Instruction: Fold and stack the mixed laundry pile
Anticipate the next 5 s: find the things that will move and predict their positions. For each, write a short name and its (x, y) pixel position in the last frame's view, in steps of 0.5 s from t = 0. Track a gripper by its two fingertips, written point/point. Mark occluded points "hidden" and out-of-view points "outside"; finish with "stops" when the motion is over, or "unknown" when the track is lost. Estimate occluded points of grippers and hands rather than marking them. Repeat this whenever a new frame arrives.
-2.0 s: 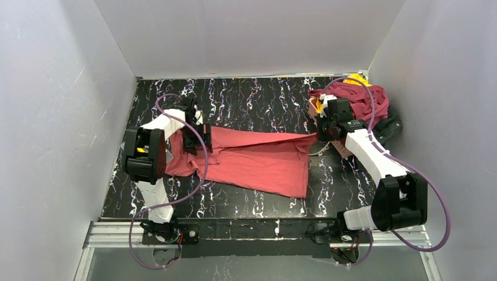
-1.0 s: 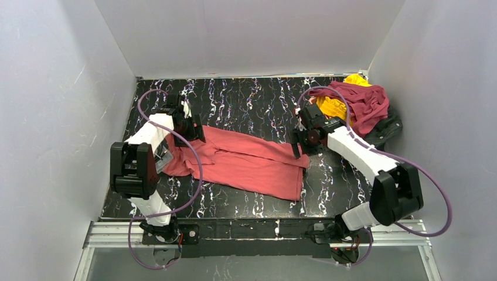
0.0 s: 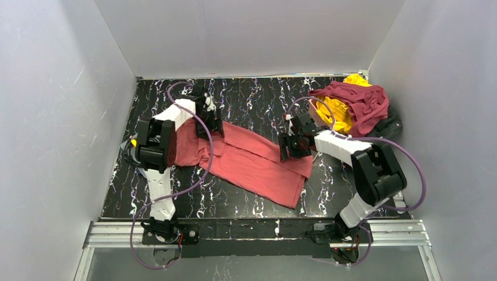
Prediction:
coral red T-shirt: (241, 159) (252, 160) (250, 157) (243, 154) stops
robot's left gripper: (211, 140)/(224, 138) (217, 135)/(230, 134) (208, 140)/(220, 134) (212, 117)/(222, 110) (211, 112)/(222, 106) (239, 155)/(247, 152) (248, 158)/(254, 157) (247, 156)/(249, 156) (247, 156)/(249, 156) (232, 153)/(244, 152) (209, 210)/(220, 206)
robot's right gripper: (281, 159)/(296, 157) (289, 165)/(306, 163) (282, 175)/(295, 173) (257, 192)/(268, 190) (250, 188)/(267, 184) (278, 197)/(291, 195) (280, 205)/(284, 205) (285, 209)/(285, 209) (287, 211)/(288, 211) (280, 204)/(293, 205) (274, 206)/(287, 206)

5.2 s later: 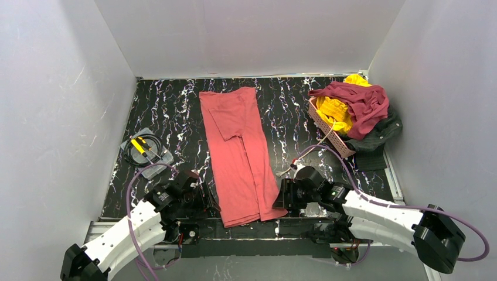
coral red T-shirt: (240, 157) (240, 157) (240, 157) (240, 156) (238, 149) (235, 139) (235, 134) stops
robot's left gripper: (210, 216)/(220, 211) (216, 220)/(224, 215) (222, 221)/(226, 219) (226, 221)/(226, 221) (229, 200)/(229, 200) (223, 173)/(223, 173) (214, 148)/(214, 148) (213, 141)/(213, 141) (197, 131)/(210, 122) (204, 176)/(217, 168) (209, 178)/(219, 173)
robot's right gripper: (273, 206)/(284, 206) (276, 207)/(280, 208) (276, 207)/(280, 208) (277, 207)/(278, 207) (272, 195)/(272, 195) (260, 166)/(260, 166) (252, 136)/(252, 136) (254, 130)/(254, 130) (248, 118)/(265, 115) (263, 154)/(276, 152) (266, 161)/(274, 160)

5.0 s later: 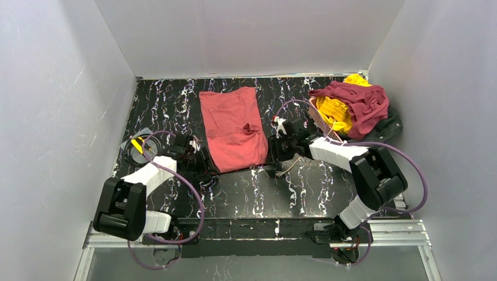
coral red T-shirt: (235, 130) (237, 136) (240, 142) (248, 154) stops
robot's left gripper: (209, 179)/(219, 173) (213, 172)/(214, 171) (210, 177)/(210, 177) (211, 196)/(217, 194) (216, 185)/(228, 183) (237, 186)/(247, 185) (236, 191)/(244, 190) (231, 194)/(241, 192) (215, 174)/(232, 171) (209, 197)/(224, 194) (211, 204)/(221, 202)
robot's right gripper: (266, 161)/(274, 159) (268, 161)/(269, 161) (275, 164)/(275, 164) (281, 199)/(286, 198) (274, 168)/(287, 163) (264, 161)/(274, 156) (273, 154)/(273, 154) (275, 146)/(284, 144) (268, 155)/(285, 152) (277, 194)/(292, 194) (277, 198)/(288, 199)

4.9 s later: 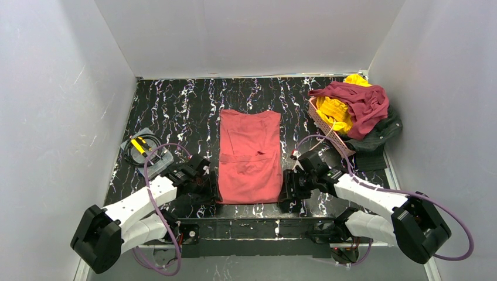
coral red T-shirt: (250, 157) (250, 157) (250, 157) (250, 157) (250, 159) (251, 161) (250, 153) (251, 145) (251, 138) (248, 136) (248, 136)
robot's left gripper: (211, 203)/(221, 201) (216, 205)/(223, 203) (215, 204)/(222, 202) (215, 202)/(220, 201) (221, 202)/(221, 202) (220, 199)/(220, 199) (228, 167)/(228, 167) (227, 135)/(227, 135) (222, 130)/(222, 130) (208, 125)/(221, 114) (210, 150)/(225, 141)
robot's right gripper: (278, 199)/(289, 199) (277, 197)/(284, 198) (279, 197)/(283, 197) (281, 197)/(282, 197) (281, 197)/(281, 197) (285, 191)/(285, 191) (281, 152)/(281, 152) (277, 115)/(277, 115) (265, 110)/(265, 110) (258, 106)/(275, 103) (271, 133)/(279, 132)

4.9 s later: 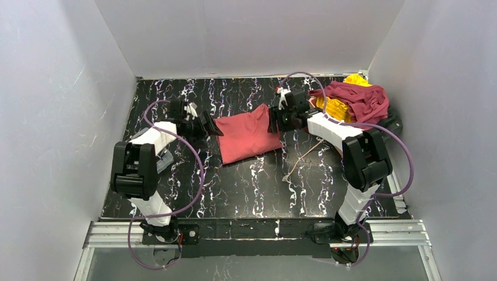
coral red T-shirt: (248, 136) (248, 136) (241, 133) (229, 128) (189, 115) (170, 110) (166, 112) stops
maroon garment: (358, 104) (358, 104) (358, 104) (358, 104) (358, 104) (358, 104) (358, 104) (358, 104) (355, 103) (335, 92) (293, 122)
robot's left gripper: (209, 145)/(223, 136) (216, 155)/(228, 148) (225, 142)/(226, 141) (203, 126)/(203, 126) (165, 109)/(165, 109) (146, 104)/(146, 104) (128, 103)/(146, 96) (170, 117)/(189, 113) (184, 144)/(203, 141) (182, 143)/(201, 141) (178, 142)/(197, 138)
robot's right gripper: (268, 130)/(280, 127) (275, 139)/(276, 139) (271, 144)/(274, 144) (271, 143)/(285, 141) (276, 142)/(290, 139) (277, 144)/(291, 142) (285, 137)/(304, 134) (329, 111)/(356, 113) (363, 125)/(367, 126) (348, 81)/(348, 81) (273, 55)/(273, 55)

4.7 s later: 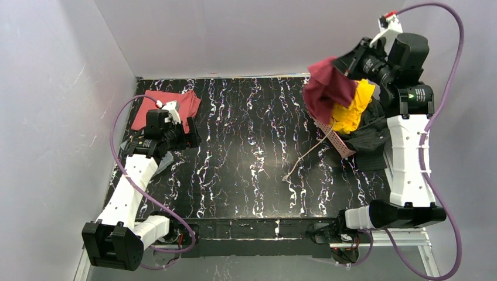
maroon garment: (328, 88) (275, 140) (244, 171) (246, 172) (251, 163) (254, 156) (253, 155) (253, 155) (253, 155) (252, 153) (251, 149)
robot's left gripper: (181, 143)/(200, 140) (178, 142)/(197, 138) (192, 156)/(209, 152) (213, 185)/(227, 179) (223, 170)/(223, 170) (212, 160)/(224, 157) (212, 178)/(218, 175) (217, 170)/(225, 168) (220, 164)/(225, 163) (217, 166)/(217, 166) (211, 142)/(211, 142)
robot's right gripper: (331, 61)/(331, 61) (265, 71)/(265, 71) (286, 167)/(302, 170) (285, 166)/(301, 166) (286, 165)/(293, 165) (291, 161)/(302, 161) (293, 173)/(301, 173) (288, 175)/(297, 175) (290, 175)/(300, 175) (294, 160)/(294, 160) (302, 120)/(302, 120)

